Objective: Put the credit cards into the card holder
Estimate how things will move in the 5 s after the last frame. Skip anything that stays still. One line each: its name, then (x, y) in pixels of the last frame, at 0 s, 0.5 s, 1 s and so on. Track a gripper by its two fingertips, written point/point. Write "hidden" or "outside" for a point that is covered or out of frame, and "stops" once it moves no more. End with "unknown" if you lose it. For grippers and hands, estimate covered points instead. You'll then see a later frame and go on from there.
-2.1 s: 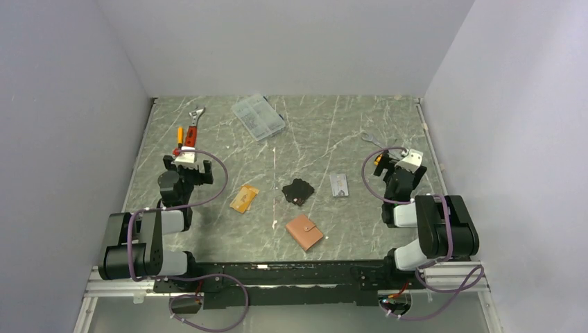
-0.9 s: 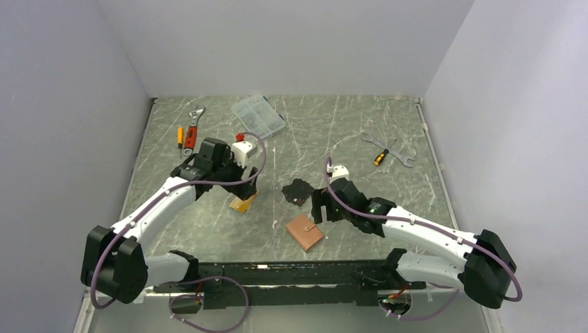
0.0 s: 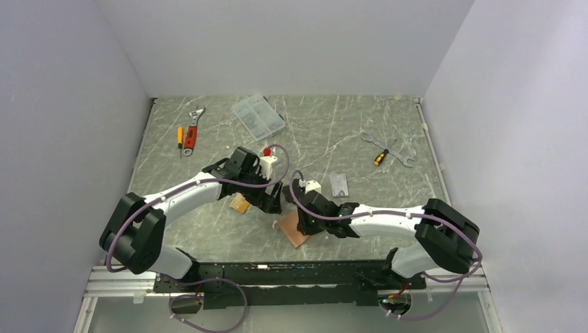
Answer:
brown leather card holder: (296, 229) (299, 224) (300, 207) (293, 179) (286, 177) (281, 176) (277, 181) (276, 179) (274, 177) hidden hidden
robot's left gripper: (265, 201)/(281, 211) (271, 205)/(282, 213) (274, 192)/(285, 195) (277, 185)/(284, 186) (275, 176)/(280, 177) (272, 174)/(273, 174) (270, 179)/(271, 179) (271, 177)/(271, 177) (271, 176)/(271, 176) (272, 173)/(273, 173) (273, 171)/(273, 171)
robot's right gripper: (300, 227)/(304, 225) (304, 222)/(305, 222) (306, 206)/(307, 206) (299, 178)/(300, 178) (291, 177)/(292, 177) (288, 176)/(307, 177) (277, 175)/(292, 172) (278, 179)/(290, 176) (280, 177)/(284, 176) (281, 173)/(288, 170) (284, 168)/(284, 168)

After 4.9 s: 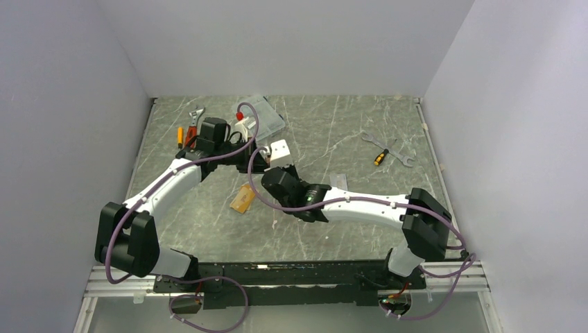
brown leather card holder: hidden (283, 182) (291, 203) (297, 225) (293, 227) stops
robot's left gripper: (273, 171)/(273, 171) (275, 177)/(275, 177) (285, 200)/(285, 200) (289, 221)/(290, 221) (282, 219)/(291, 225) (272, 209)/(282, 219) (260, 192)/(263, 216) (285, 218)/(282, 243) (296, 222)/(292, 246) (294, 227)/(290, 246) (289, 229)/(288, 240)
robot's right gripper: (283, 169)/(283, 169) (308, 159)/(308, 159) (313, 184)/(328, 181) (314, 200)/(329, 198) (303, 218)/(317, 214) (295, 223)/(308, 218) (310, 222)/(310, 221) (316, 219)/(316, 219) (309, 216)/(320, 214) (302, 220)/(313, 218) (302, 224)/(305, 224)

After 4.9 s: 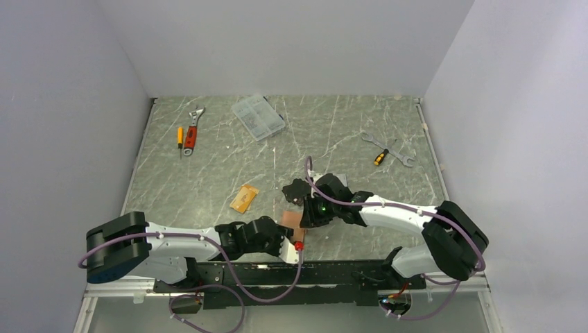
brown leather card holder: (291, 228) (297, 222) (300, 222) (297, 226) (297, 229) (298, 226) (298, 226) (302, 227) (304, 228) (302, 227) (299, 227)
robot's left gripper: (289, 230)/(287, 242) (286, 223)/(286, 228) (280, 202)/(283, 207) (291, 212)/(298, 237) (294, 212)/(300, 239) (280, 200)/(292, 224) (280, 211)/(286, 234) (278, 191)/(288, 213) (246, 183)/(262, 197) (228, 185)/(246, 195) (230, 195)/(245, 202)
robot's right gripper: (301, 225)/(305, 224) (312, 230)/(313, 230) (314, 232)/(315, 232) (311, 228)/(312, 228) (304, 219)/(305, 219) (297, 216)/(298, 216) (314, 213)/(315, 213) (335, 225)/(336, 225) (332, 234)/(346, 234) (313, 182)/(333, 182) (278, 180)/(296, 178)

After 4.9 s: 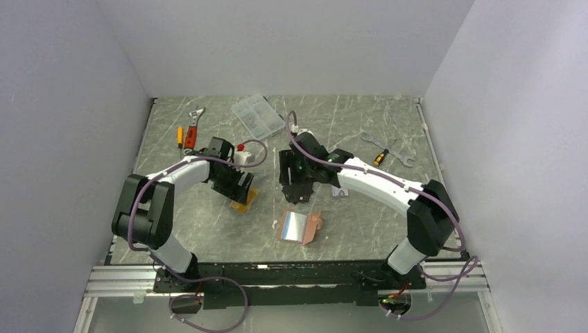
gold credit card: (244, 198) (244, 198) (244, 197) (245, 195) (247, 193) (248, 191) (250, 189) (252, 188) (252, 190) stops
robot's left gripper: (230, 195)/(246, 203) (231, 192)/(244, 199) (240, 190)/(240, 190) (239, 186)/(239, 186) (242, 185)/(242, 185) (244, 183)/(244, 183) (246, 180)/(246, 180) (248, 181)/(248, 181) stops
robot's right gripper: (281, 180)/(298, 178) (269, 182)/(284, 181) (260, 191)/(276, 190) (253, 192)/(269, 192) (250, 190)/(264, 190) (254, 184)/(264, 185) (255, 183)/(262, 185) (258, 179)/(265, 182) (259, 177)/(267, 181) (263, 184)/(271, 188) (256, 188)/(264, 192)

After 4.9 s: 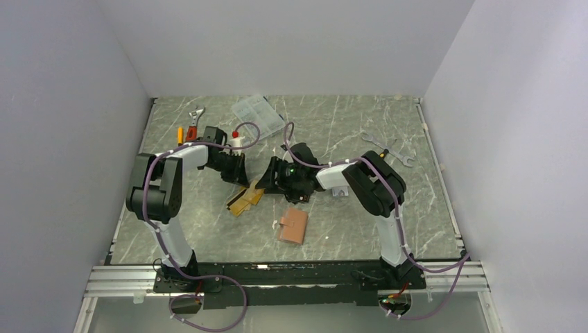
gold credit card: (254, 192) (255, 192) (255, 192) (254, 192) (254, 192) (253, 192) (253, 190) (252, 179) (250, 169) (248, 164) (245, 164)
robot's left gripper: (249, 185)/(249, 185) (239, 188)/(249, 192) (239, 192)/(246, 196) (241, 192)/(246, 196) (243, 194)/(246, 196) (244, 195)/(246, 197) (238, 192)/(245, 196) (229, 161)/(243, 168) (237, 159)/(244, 164) stops
robot's right gripper: (256, 188)/(264, 192) (256, 188)/(264, 192) (260, 189)/(268, 193) (259, 186)/(267, 191) (256, 183)/(262, 190) (256, 186)/(259, 190) (257, 187)/(257, 187) (256, 171)/(256, 171) (255, 156)/(255, 157) (253, 157)/(253, 157) (250, 158)/(251, 158)

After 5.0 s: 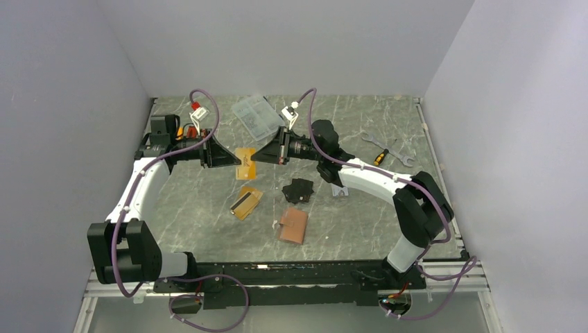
brown leather card holder: (294, 225) (294, 225) (294, 225) (294, 225) (302, 224) (307, 224) (318, 229) (321, 229) stops
gold credit card: (245, 164) (247, 166) (252, 171) (268, 204) hidden hidden hidden hidden hidden hidden hidden
robot's left gripper: (240, 161)/(240, 161) (241, 162)/(241, 162) (242, 159)/(245, 161) (240, 165)/(248, 165) (234, 161)/(243, 161) (235, 157)/(244, 157) (269, 176)/(278, 180) (290, 206)/(300, 211) (293, 220)/(302, 224) (297, 218)/(306, 222) (303, 215)/(310, 219)
robot's right gripper: (250, 158)/(251, 158) (246, 163)/(246, 163) (252, 165)/(252, 165) (271, 208)/(271, 208) (281, 211)/(282, 211) (303, 207)/(303, 207) (336, 229)/(336, 229) (342, 238)/(343, 238) stops

